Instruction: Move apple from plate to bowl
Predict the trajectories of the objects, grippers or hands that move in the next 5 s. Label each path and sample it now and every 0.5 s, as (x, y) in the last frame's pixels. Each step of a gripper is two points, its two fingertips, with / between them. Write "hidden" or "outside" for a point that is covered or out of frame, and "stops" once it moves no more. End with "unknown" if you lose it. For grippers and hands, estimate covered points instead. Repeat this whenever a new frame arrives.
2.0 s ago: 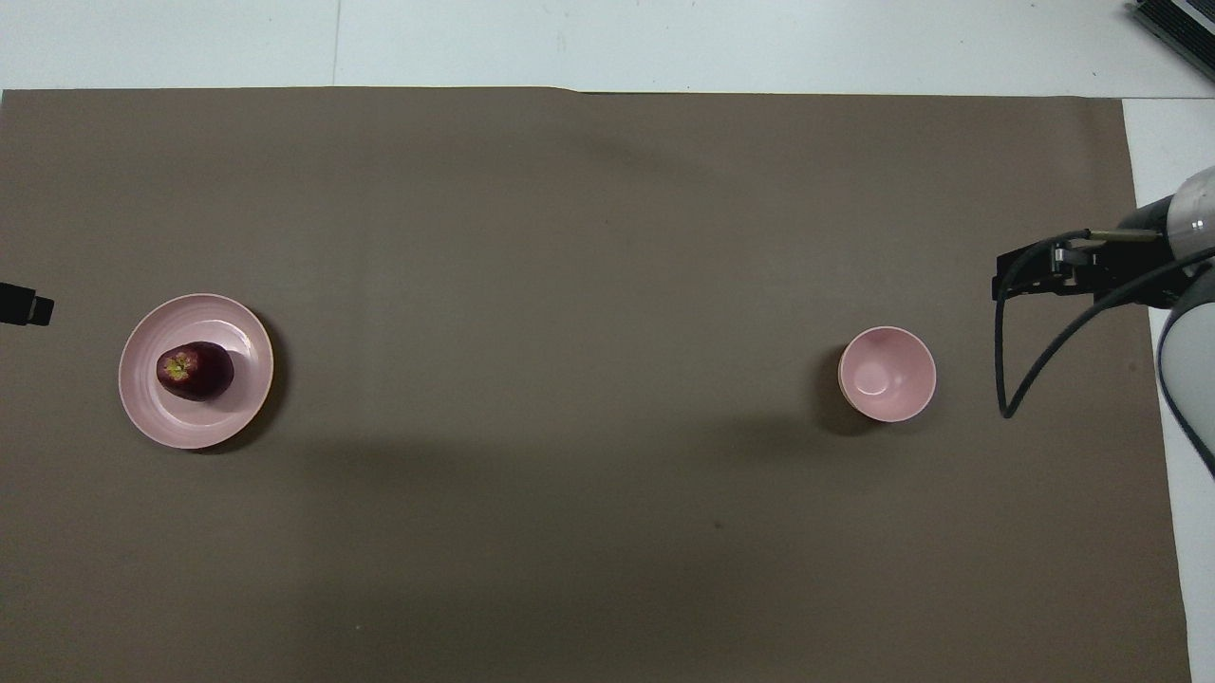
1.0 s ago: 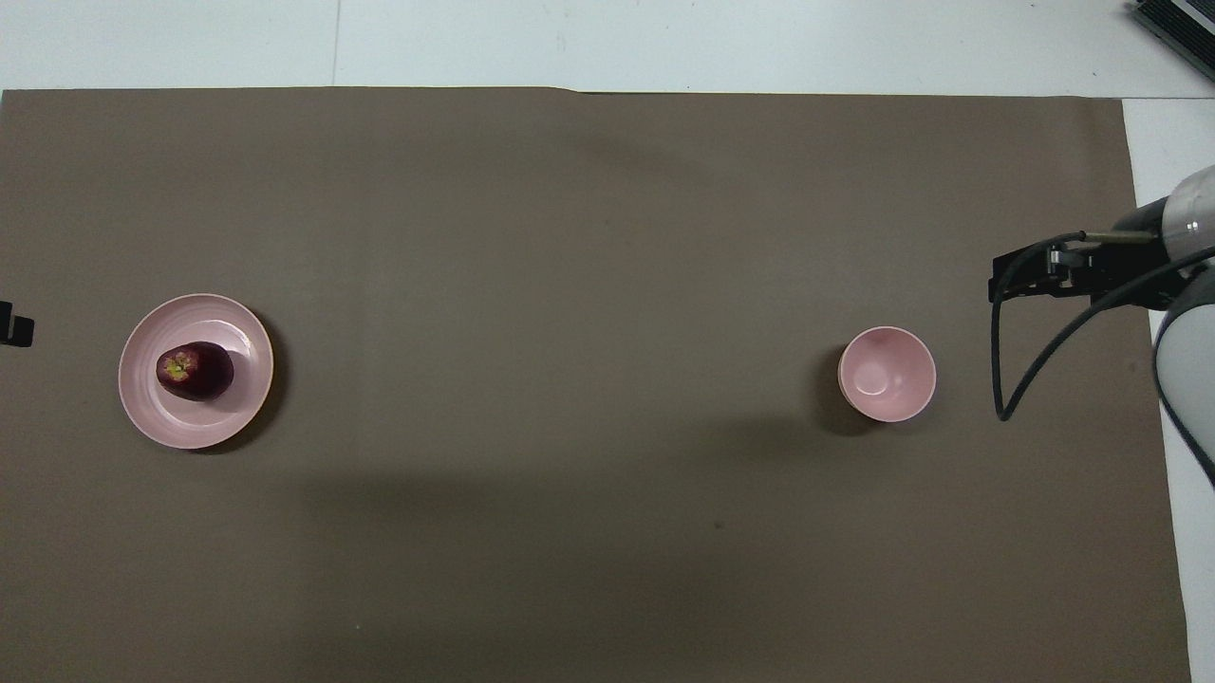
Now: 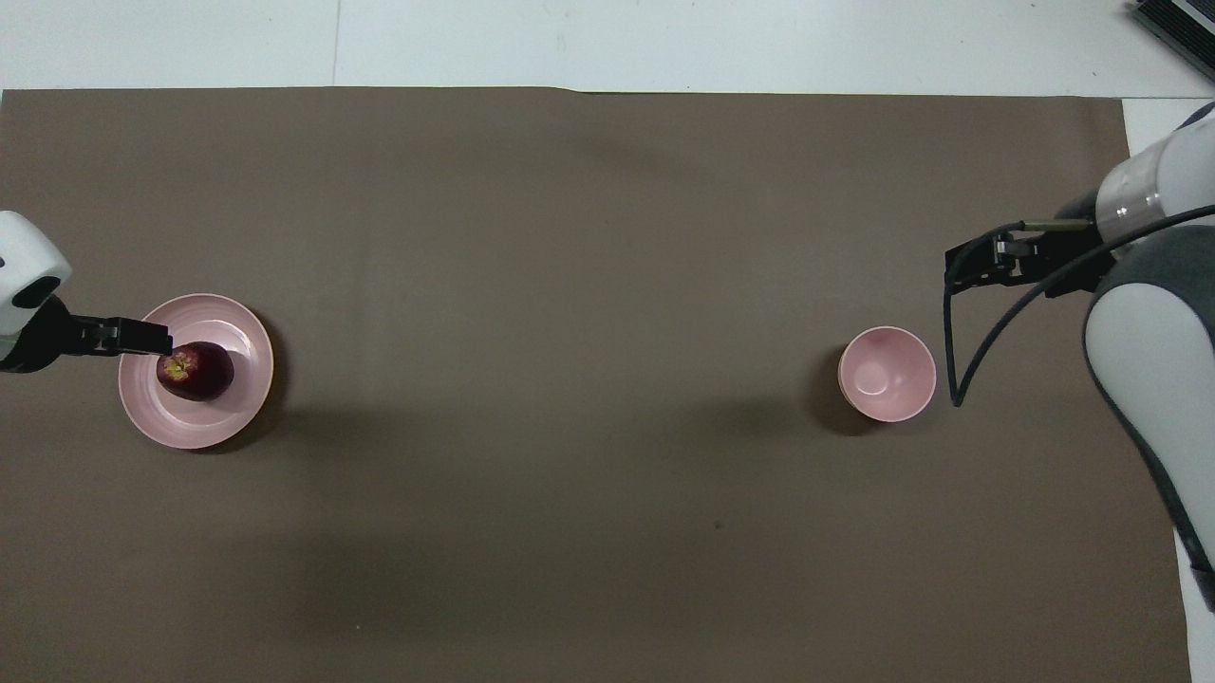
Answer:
dark red apple: (195, 370) (195, 370) (195, 370) (192, 370) (208, 350) (216, 349) (468, 347) (530, 334) (549, 333) (566, 341) (566, 341)
robot's left gripper: (159, 343)/(74, 343) (199, 349)/(123, 350) (212, 363)/(141, 365) (204, 351)/(154, 351) (246, 344)/(197, 344) (381, 357)/(338, 361) (487, 334)/(446, 348) (543, 322)/(504, 337) (558, 320)/(518, 337) (577, 327)/(538, 343) (578, 328)/(539, 344)
robot's right gripper: (1045, 286)/(952, 283) (969, 267)/(881, 266) (906, 262)/(820, 260) (838, 285)/(756, 278) (769, 325)/(694, 301) (698, 349)/(638, 297) (637, 347)/(593, 280) (601, 365)/(559, 299) (593, 362)/(553, 295) (576, 375)/(535, 308) (598, 364)/(560, 299)

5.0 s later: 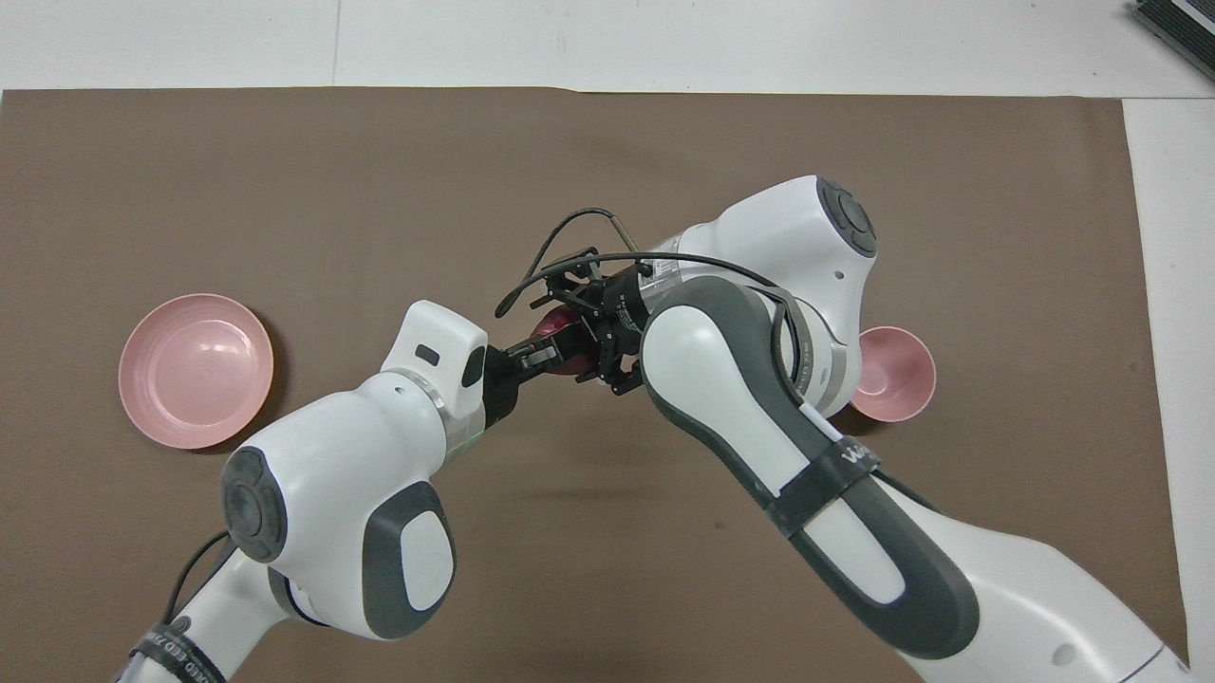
dark red apple: (566, 341) (566, 338) (568, 336) (593, 334) (657, 329) (779, 310) (885, 318) (885, 370) stops
robot's left gripper: (578, 328)/(539, 344) (574, 326)/(535, 343) (584, 345)/(524, 371) (503, 373)/(437, 387) (376, 347)/(304, 345) (175, 290)/(81, 277) (9, 291)/outside (19, 300)/outside (32, 322)/outside stops
robot's right gripper: (595, 366)/(557, 300) (592, 358)/(562, 308) (586, 358)/(558, 312) (634, 336)/(594, 299) (695, 319)/(645, 298) (811, 284)/(757, 281) (917, 289)/(864, 293) (915, 345)/(868, 352) (917, 353)/(869, 360) (966, 318)/(891, 328) (1051, 302)/(961, 302)

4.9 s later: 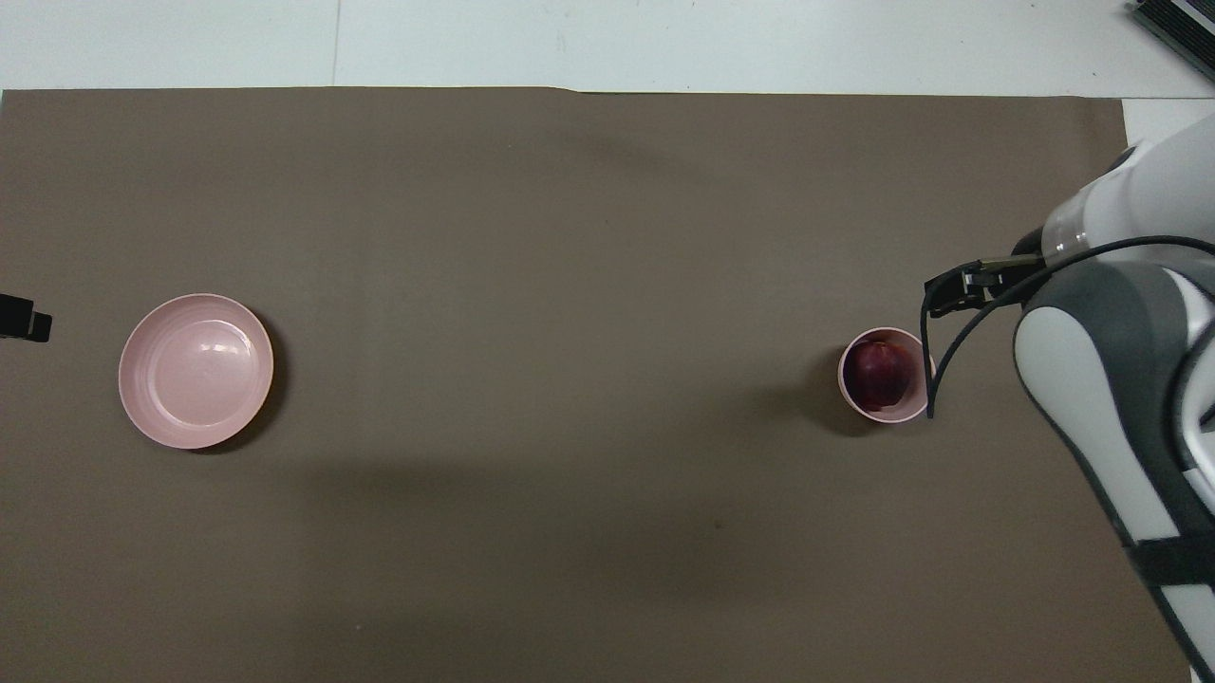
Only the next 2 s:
robot's right gripper: (1025, 303)/(939, 306) (1106, 294)/(1006, 292) (1127, 295)/(1027, 290) (1146, 299)/(1044, 293) (1162, 317)/(1057, 310)

